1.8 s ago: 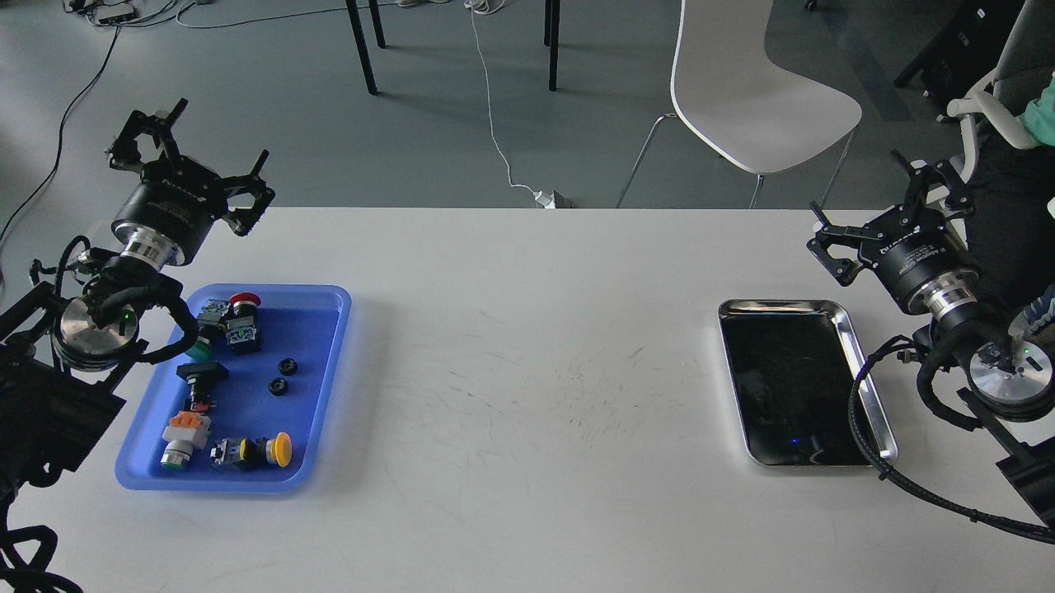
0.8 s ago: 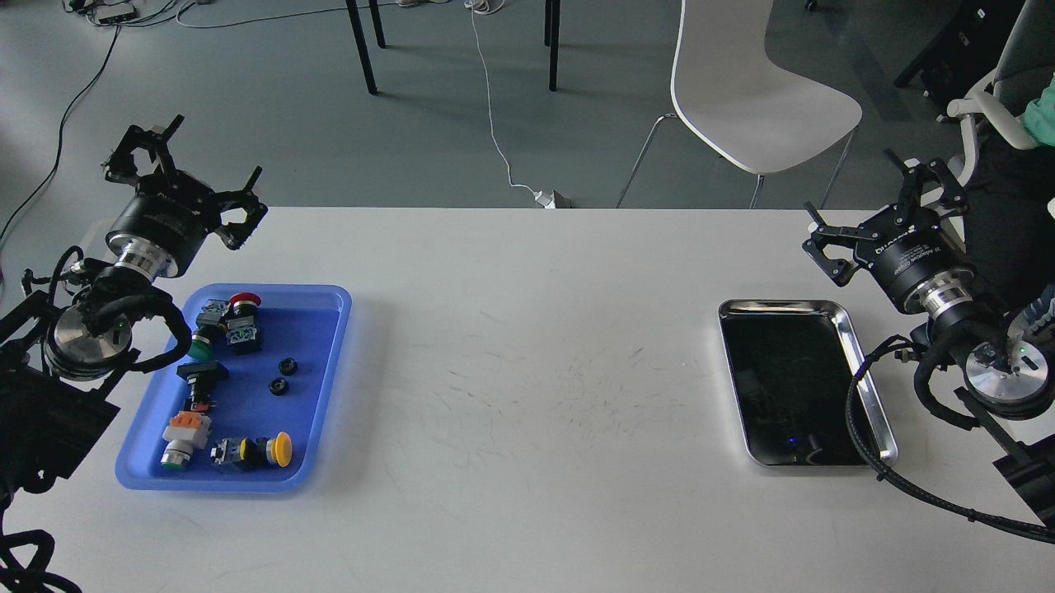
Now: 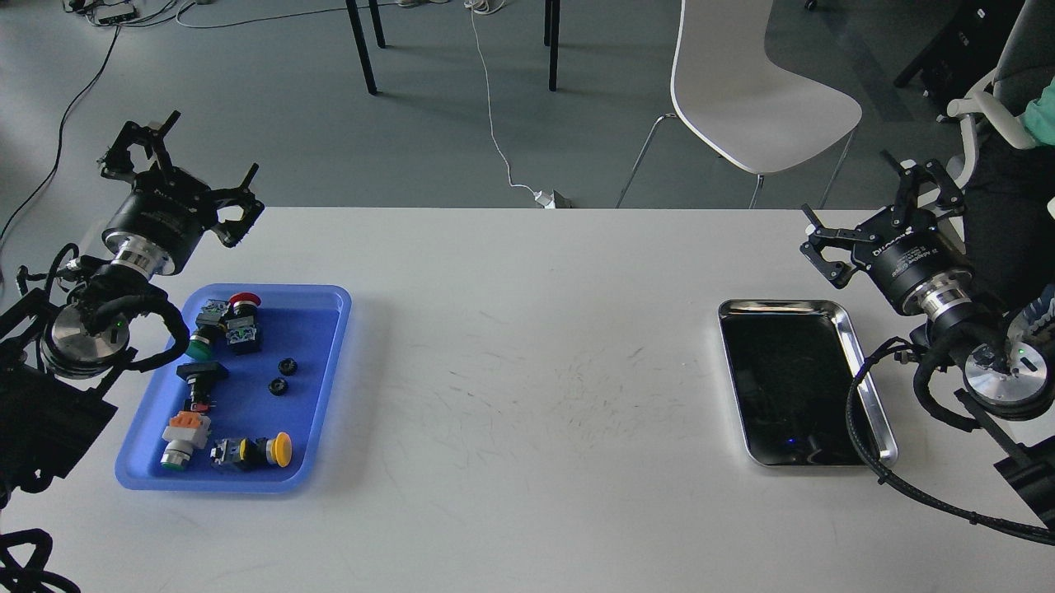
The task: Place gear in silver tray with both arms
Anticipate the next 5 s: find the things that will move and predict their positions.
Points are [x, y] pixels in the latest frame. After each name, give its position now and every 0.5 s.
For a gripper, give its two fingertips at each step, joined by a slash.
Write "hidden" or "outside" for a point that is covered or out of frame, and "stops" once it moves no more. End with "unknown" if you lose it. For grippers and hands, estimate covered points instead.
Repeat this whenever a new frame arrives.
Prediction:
robot's left gripper: [175, 121]/[248, 167] [177, 120]/[249, 166] [194, 90]/[260, 148] [283, 74]/[309, 153] [387, 216]/[340, 220] [358, 328]/[310, 284] [334, 361]/[288, 316] [322, 371]/[278, 329] [311, 383]/[268, 343] [313, 374]/[275, 341] [308, 377]/[277, 350]

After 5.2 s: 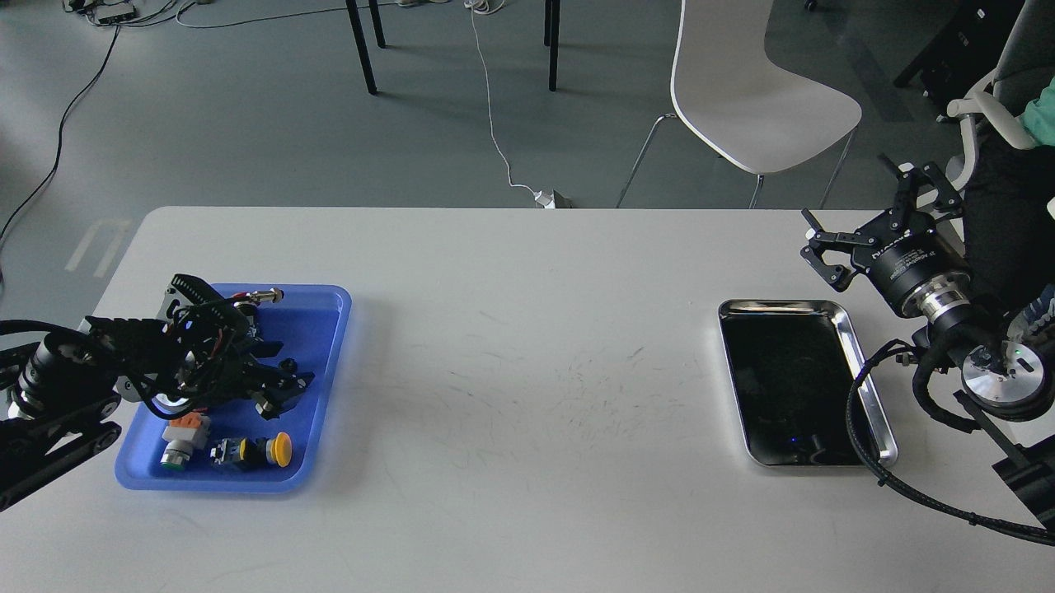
robot's left gripper: [310, 379]/[280, 352] [304, 377]/[279, 356] [295, 374]/[284, 365] [290, 371]/[286, 368] [327, 284]/[323, 280] [462, 284]/[458, 280] [588, 367]/[584, 363] [592, 410]/[588, 405] [578, 398]/[573, 393] [578, 402]/[567, 389] [613, 396]/[600, 384]

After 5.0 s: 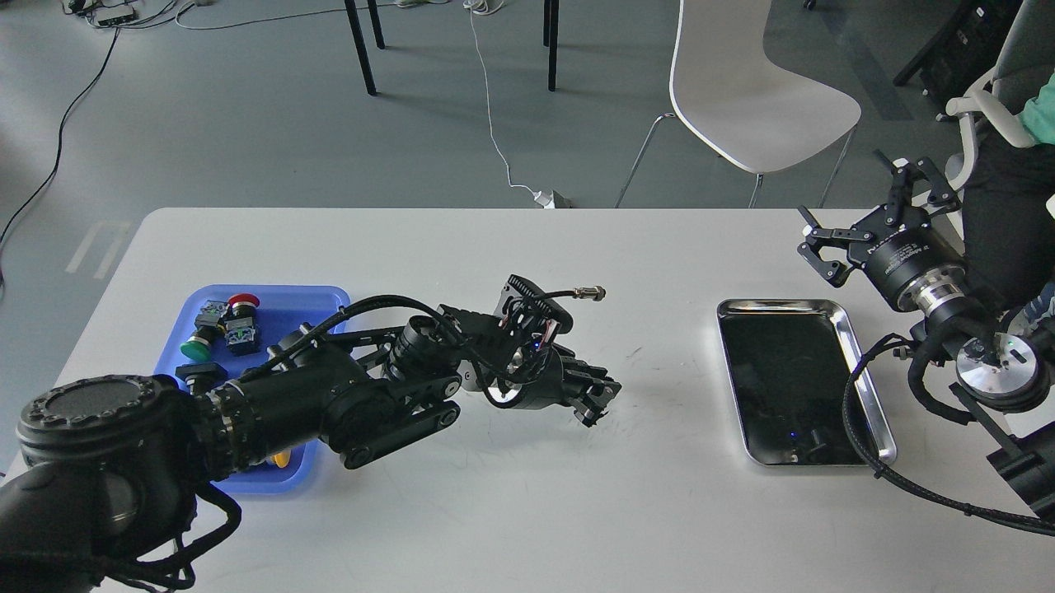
robot's left gripper: [614, 395]/[601, 382] [624, 382]/[611, 370] [626, 410]/[611, 397] [636, 420]/[598, 388] [691, 264]/[638, 259] outside/[397, 67] outside/[244, 67] outside/[235, 65] outside/[234, 59] stops
robot's right gripper: [875, 154]/[806, 204] [874, 152]/[805, 202] [871, 154]/[803, 204] [869, 152]/[801, 202] [856, 145]/[790, 197] [784, 116]/[738, 184] [568, 207]/[613, 245] [583, 350]/[645, 342] [590, 403]/[652, 395] [590, 407]/[652, 397] [591, 413]/[646, 401]

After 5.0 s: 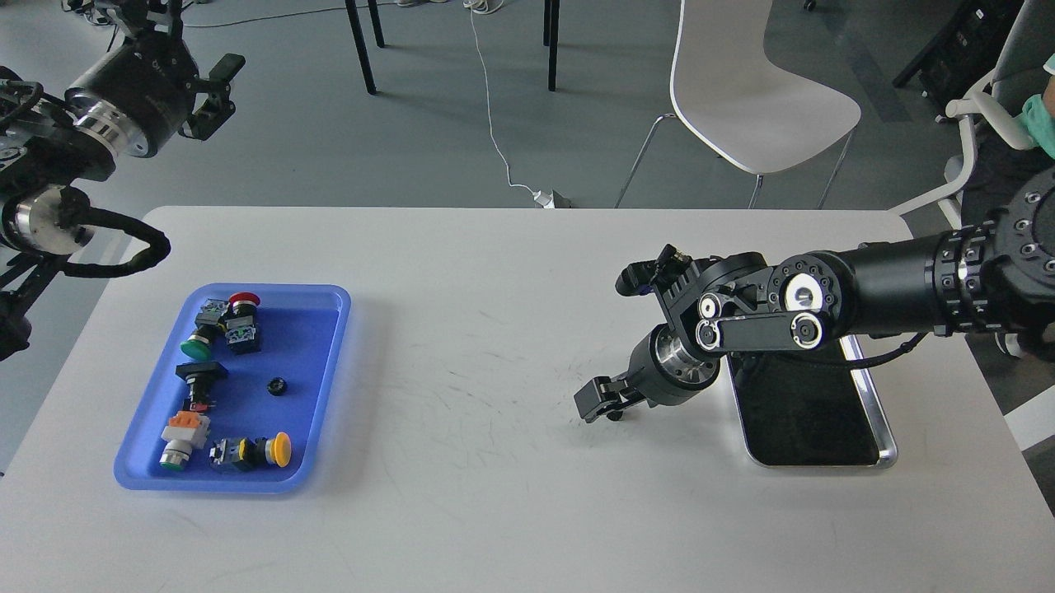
small black gear: [613, 410] [613, 410] [613, 410] [612, 407] [608, 399] hidden hidden [783, 354] stops
robot's left gripper: outside/[232, 55] outside/[229, 51] outside/[229, 50] outside/[226, 46] outside/[227, 45] outside/[234, 62] outside/[245, 65] outside/[242, 66] outside/[215, 77] [300, 140]/[295, 198] [372, 337]/[326, 315]
robot's right gripper: [591, 413]/[645, 401] [587, 417]/[635, 403] [600, 415]/[632, 405] [616, 410]/[619, 409] [611, 389]/[612, 389] [750, 328]/[751, 328] [780, 348]/[792, 350] [736, 327]/[795, 339] [677, 180]/[698, 235] [861, 102]/[803, 166] [877, 155]/[812, 206]

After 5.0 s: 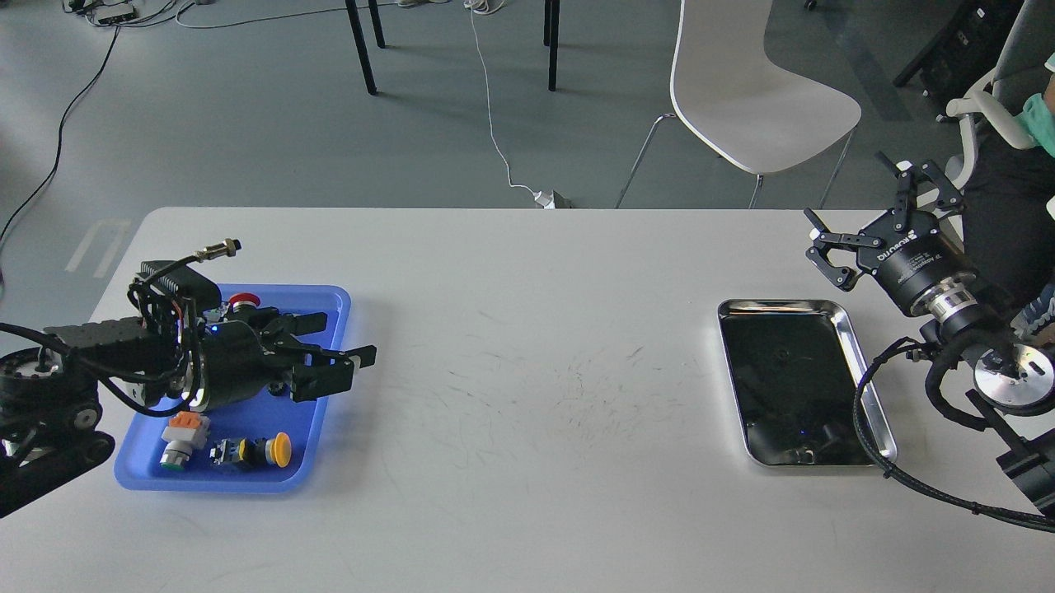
robot's left gripper: [372, 343]/[326, 319] [314, 397]/[279, 350] [304, 406]/[276, 369] [296, 406]/[276, 377] [292, 399]/[274, 372] [287, 394]/[275, 377] [282, 393]/[276, 384] [274, 373]/[270, 367] [318, 294]/[314, 288] [542, 333]/[539, 326] [648, 402]/[643, 394]

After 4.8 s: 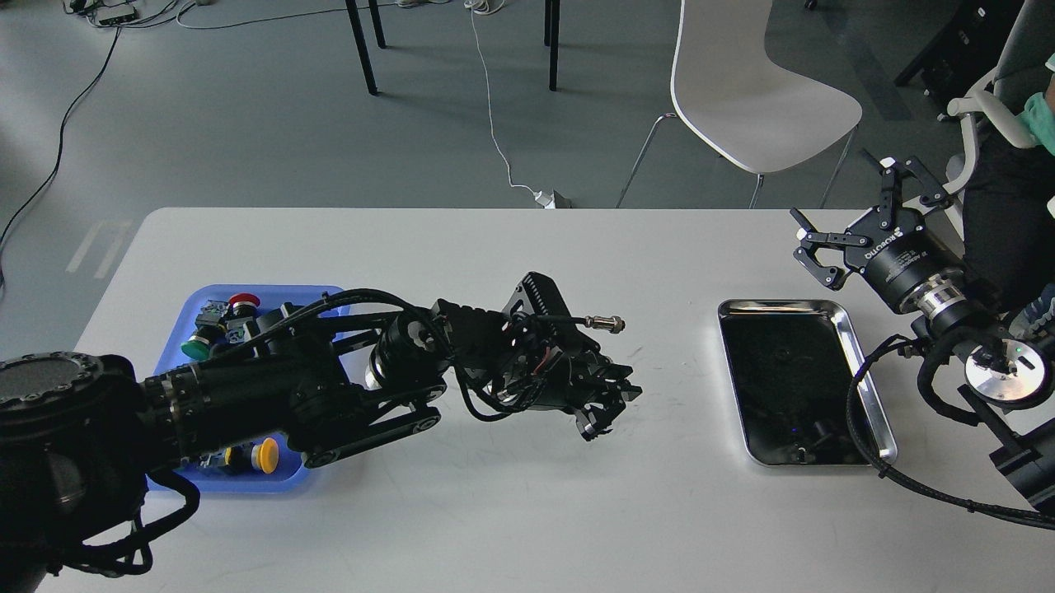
robot's left gripper: [636, 390]/[632, 382] [615, 395]/[611, 387] [591, 386]/[585, 378] [592, 411]/[572, 383] [621, 375]/[582, 334] [654, 231]/[602, 210] outside/[359, 48] outside/[206, 67] [142, 32]/[189, 104] stops
robot's right gripper: [860, 153]/[797, 207] [862, 152]/[798, 205] [865, 150]/[801, 202] [866, 148]/[802, 201] [861, 144]/[797, 197] [859, 134]/[794, 188] [786, 112]/[740, 180] [568, 221]/[608, 263] [531, 345]/[591, 333] [556, 364]/[615, 350] [582, 372]/[637, 360]

